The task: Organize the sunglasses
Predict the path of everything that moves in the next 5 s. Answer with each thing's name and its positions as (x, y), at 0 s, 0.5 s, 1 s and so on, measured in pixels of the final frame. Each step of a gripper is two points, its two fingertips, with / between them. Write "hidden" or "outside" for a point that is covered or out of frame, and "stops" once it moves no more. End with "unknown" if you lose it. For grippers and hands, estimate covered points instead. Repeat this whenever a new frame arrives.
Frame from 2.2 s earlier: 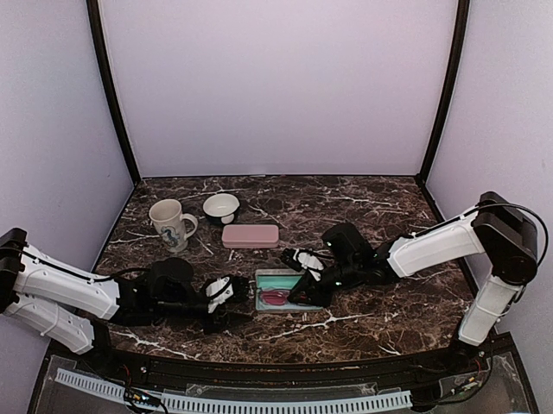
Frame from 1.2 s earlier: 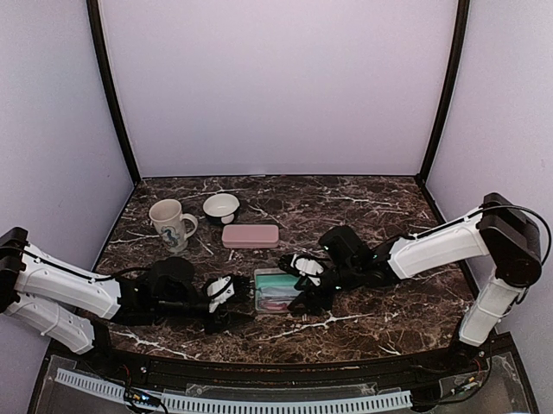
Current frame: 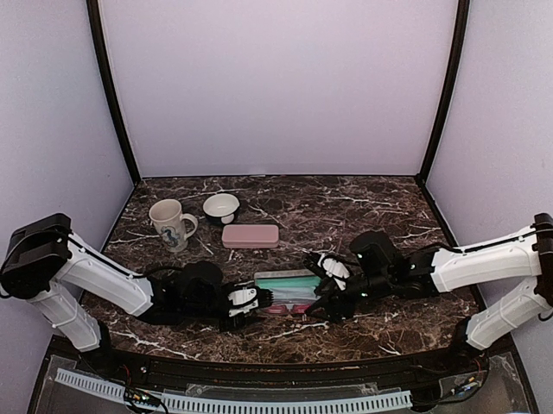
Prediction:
robot's left gripper: (262, 301)/(264, 319) (268, 300)/(269, 313) (269, 299)/(270, 307) (269, 300)/(270, 306) (267, 300)/(267, 305) (271, 297)/(272, 303) (271, 297)/(272, 302) (269, 297)/(269, 302) (267, 299)/(268, 304) (267, 294)/(269, 306) (264, 289)/(267, 304)
robot's right gripper: (306, 313)/(316, 294) (314, 316)/(324, 298) (315, 318)/(325, 301) (315, 318)/(325, 302) (315, 319)/(325, 303) (316, 320)/(326, 304) (316, 320)/(326, 303) (315, 320)/(325, 304) (316, 321)/(326, 304) (315, 320)/(325, 304) (311, 317)/(321, 301)

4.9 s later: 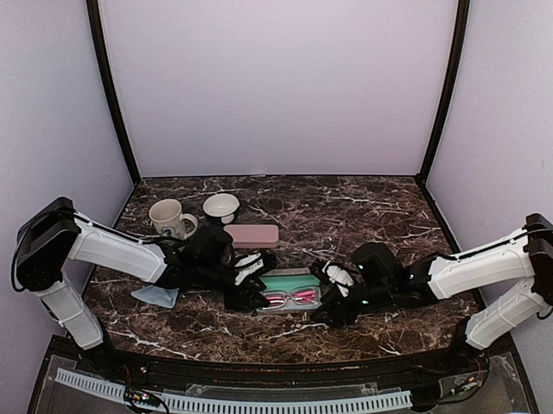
robot's left gripper: (265, 289)/(268, 304) (254, 288)/(259, 305) (252, 282)/(258, 300) (255, 288)/(261, 302) (260, 294)/(264, 307) (259, 288)/(265, 304) (257, 286)/(264, 303) (256, 287)/(263, 303) (256, 287)/(263, 303) (256, 287)/(263, 303) (253, 277)/(262, 295)
robot's right gripper: (311, 317)/(321, 302) (309, 310)/(322, 296) (306, 310)/(320, 298) (304, 312)/(317, 301) (302, 318)/(313, 306) (301, 309)/(317, 289) (292, 316)/(309, 286) (291, 320)/(305, 288) (292, 321)/(305, 293) (293, 321)/(305, 294) (304, 295)/(322, 271)

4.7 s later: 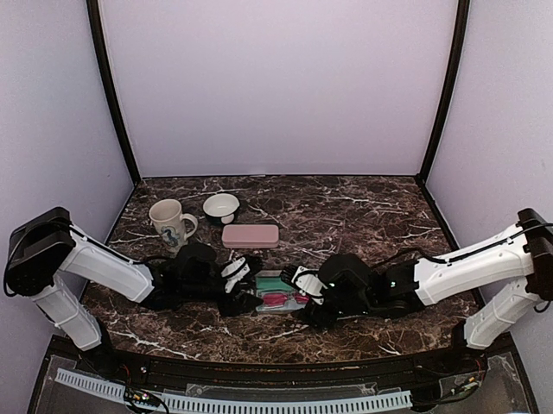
robot's left gripper: (254, 285)/(262, 302) (251, 272)/(262, 291) (253, 249)/(268, 260) (264, 261)/(274, 265) (270, 267)/(274, 270) (271, 270)/(275, 273) (272, 270)/(276, 273) (273, 277)/(277, 279) (269, 298)/(273, 301) (253, 294)/(267, 303) (254, 301)/(267, 307)
robot's right gripper: (293, 314)/(308, 286) (311, 276)/(331, 259) (310, 273)/(325, 266) (307, 272)/(319, 267) (308, 272)/(317, 269) (308, 276)/(317, 272) (308, 277)/(318, 273) (308, 282)/(318, 277) (310, 299)/(321, 293) (310, 302)/(336, 289) (302, 309)/(326, 288)

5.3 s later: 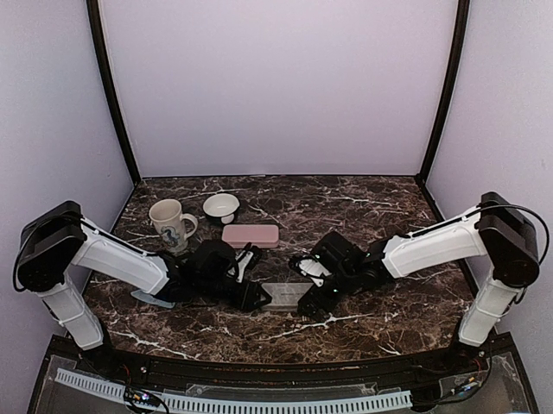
grey glasses case with teal lining: (289, 297) (313, 292) (338, 291) (346, 292) stops
pink glasses case: (251, 235) (251, 235) (251, 235) (251, 235) (251, 235) (251, 235) (251, 239) (251, 250) (252, 281) (255, 296) (255, 297)
robot's left gripper: (261, 297)/(271, 301) (279, 285)/(289, 289) (263, 261)/(279, 266) (225, 231)/(251, 236) (218, 227)/(243, 231) (218, 234)/(243, 236) (223, 237)/(245, 238) (219, 248)/(238, 249) (219, 284)/(237, 287) (219, 289)/(243, 301) (244, 281)/(261, 306)
robot's right gripper: (300, 311)/(321, 287) (322, 311)/(339, 295) (347, 312)/(375, 298) (309, 270)/(341, 255) (268, 238)/(297, 230) (257, 238)/(283, 233) (254, 241)/(278, 237) (252, 255)/(275, 247) (262, 302)/(283, 287) (276, 296)/(299, 278) (289, 301)/(313, 283)

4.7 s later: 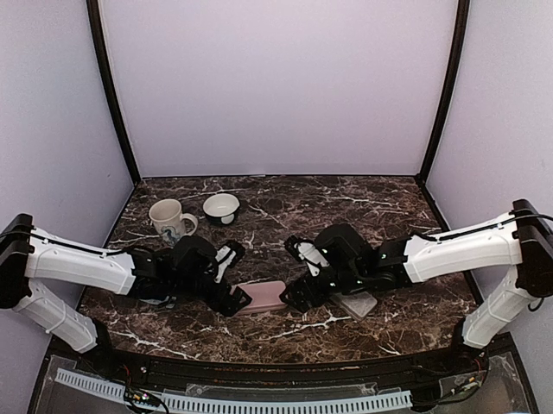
pink glasses case: (256, 297) (255, 297) (254, 298) (256, 295) (260, 284) (263, 281) (266, 278) (279, 270) (284, 276) (273, 291) hidden
robot's left gripper: (227, 283)/(250, 301) (249, 283)/(263, 310) (255, 288)/(263, 312) (255, 294)/(264, 314) (260, 275)/(273, 286) (264, 275)/(279, 285) (264, 271)/(281, 282) (260, 276)/(281, 292) (214, 252)/(240, 260) (177, 245)/(207, 248) (162, 224)/(194, 225)
robot's right gripper: (281, 297)/(305, 280) (291, 302)/(314, 284) (290, 302)/(313, 284) (293, 300)/(317, 283) (280, 277)/(307, 273) (274, 258)/(291, 262) (275, 254)/(284, 257) (282, 248)/(292, 248) (274, 257)/(285, 252) (246, 269)/(255, 262) (239, 283)/(249, 274)

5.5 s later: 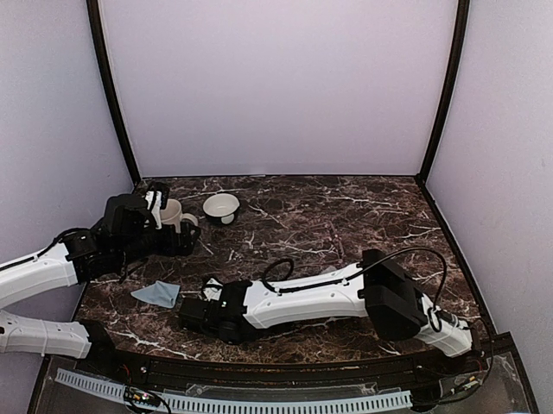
pink glasses case: hidden hidden (265, 315) (265, 315) (266, 309) (273, 284) (268, 251) (253, 236) (240, 236) (236, 237) (234, 236)
robot's left gripper: (168, 228)/(200, 230) (173, 230)/(204, 233) (180, 237)/(210, 242) (187, 240)/(216, 246) (195, 246)/(223, 253) (208, 246)/(229, 252) (214, 250)/(229, 248) (225, 252)/(233, 243) (232, 243)/(231, 235) stops
robot's right gripper: (239, 311)/(254, 295) (233, 327)/(260, 300) (275, 323)/(301, 295) (282, 333)/(300, 302) (282, 327)/(294, 303) (286, 286)/(302, 273) (280, 257)/(298, 257) (263, 241)/(278, 243) (253, 247)/(268, 248) (250, 248)/(264, 249) (249, 247)/(262, 250)

